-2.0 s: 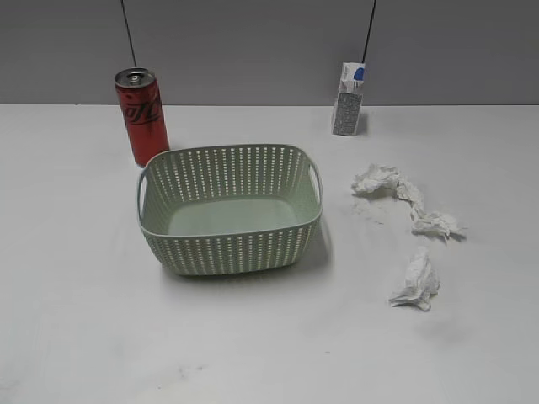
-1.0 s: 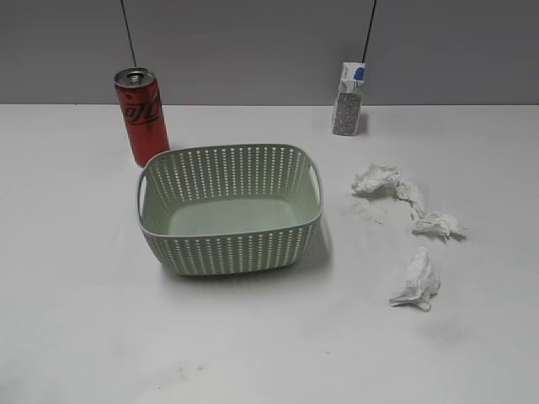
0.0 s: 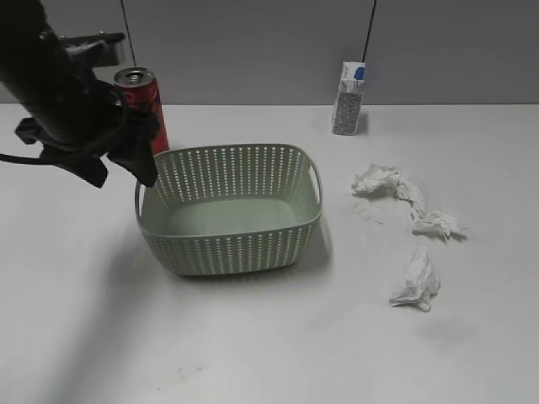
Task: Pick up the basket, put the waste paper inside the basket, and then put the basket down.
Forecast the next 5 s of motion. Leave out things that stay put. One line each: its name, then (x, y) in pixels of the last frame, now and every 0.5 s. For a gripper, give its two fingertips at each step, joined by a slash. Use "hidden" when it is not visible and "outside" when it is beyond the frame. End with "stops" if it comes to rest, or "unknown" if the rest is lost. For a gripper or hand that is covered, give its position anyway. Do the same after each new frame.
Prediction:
green perforated plastic basket: (230, 210) (230, 210) (216, 216) (207, 218) (203, 215) (199, 212) stops
cone-shaped crumpled white tissue: (416, 280) (416, 280) (416, 280) (416, 280) (416, 280) (416, 280) (416, 280) (370, 230) (235, 108) (251, 216) (252, 222)
robot's left gripper: (106, 179)/(149, 181) (136, 208)/(167, 208) (150, 210)/(150, 210) (139, 192)/(139, 192) (133, 197)/(133, 197) (129, 194)/(129, 194) stops
robot's right gripper: outside outside outside outside outside (521, 250)/outside (394, 283)/(432, 279) (397, 255)/(398, 255) (238, 122)/(240, 121) (234, 162)/(276, 140) (413, 154)/(456, 143)

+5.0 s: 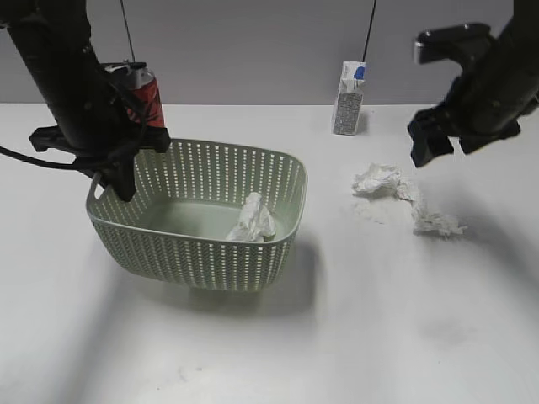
long twisted white tissue: (427, 211) (427, 211) (435, 213) (346, 162) (242, 182) (206, 217) (202, 218) (201, 217) (201, 216) (202, 215) (205, 213)
small crumpled white tissue ball: (376, 179) (376, 179) (376, 179) (376, 179) (376, 179) (376, 179) (376, 180) (376, 182) (383, 197) (385, 148) (256, 120)
robot's right gripper: (413, 154)/(456, 143) (412, 218)/(451, 209) (425, 226)/(438, 223) (361, 179)/(362, 178) (203, 165)/(214, 159) (236, 137)/(281, 117) (343, 143)/(379, 127) (342, 190)/(374, 172) (373, 206)/(374, 206) (367, 138)/(367, 138) (222, 102)/(224, 102)

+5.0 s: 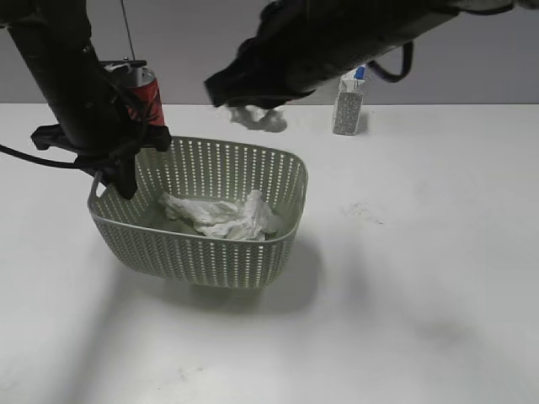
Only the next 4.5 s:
green perforated plastic basket: (200, 212) (213, 193) (233, 191) (246, 205) (246, 214) stops
cone-shaped crumpled white tissue: (253, 220) (266, 199) (280, 196) (288, 210) (288, 219) stops
long twisted white tissue: (205, 215) (211, 197) (222, 196) (227, 210) (226, 219) stops
small crumpled white tissue ball: (257, 116) (245, 166) (249, 194) (256, 209) (256, 217) stops
robot's left gripper: (129, 193)/(129, 193) (135, 192)/(135, 192) (170, 167)/(170, 167) (164, 198)/(192, 195) (139, 203)/(189, 203) (108, 135)/(158, 139) outside outside outside outside
robot's right gripper: (232, 95)/(233, 95) (218, 149)/(260, 124) (454, 128)/(501, 111) outside (243, 71)/outside outside stops

